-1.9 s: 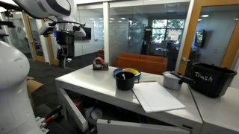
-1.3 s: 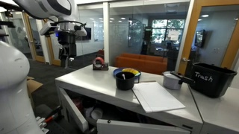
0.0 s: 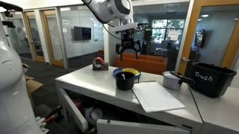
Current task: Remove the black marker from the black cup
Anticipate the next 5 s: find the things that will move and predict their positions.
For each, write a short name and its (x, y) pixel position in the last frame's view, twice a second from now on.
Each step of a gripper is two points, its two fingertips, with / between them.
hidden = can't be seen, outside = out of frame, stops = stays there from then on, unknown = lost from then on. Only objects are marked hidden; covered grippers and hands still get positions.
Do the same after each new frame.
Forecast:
gripper: (137, 59)/(123, 61) (137, 66)/(124, 67) (134, 66)/(121, 67) (132, 65)/(119, 66) (132, 65)/(119, 66) (132, 65)/(119, 67) (131, 68)/(118, 69) (130, 70)/(117, 71) (130, 72)/(117, 73) (128, 73)/(119, 73) (128, 72)/(119, 73)

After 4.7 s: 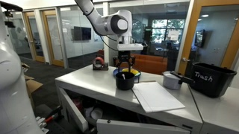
black and white marker: (125, 80) (125, 80) (125, 80) (125, 80) hidden hidden (124, 76) (124, 70) (117, 71) (109, 72) (102, 75)
gripper: (129, 72)/(119, 73) (128, 73)/(119, 74) (127, 74)/(118, 75) (127, 78)/(119, 79) (123, 83)/(120, 83) (123, 82)/(121, 83) (124, 75)/(122, 76) (125, 68)/(123, 69) (120, 62)/(118, 63) (108, 63)/(106, 64) (105, 75)/(102, 75)

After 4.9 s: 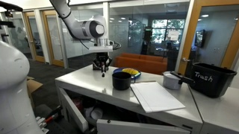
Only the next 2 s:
black and white marker: (103, 73) (101, 82) stops
gripper: (105, 71)/(103, 72) (103, 81)/(101, 81) (106, 80)/(99, 81) (109, 78)/(97, 78) (110, 69)/(98, 69)

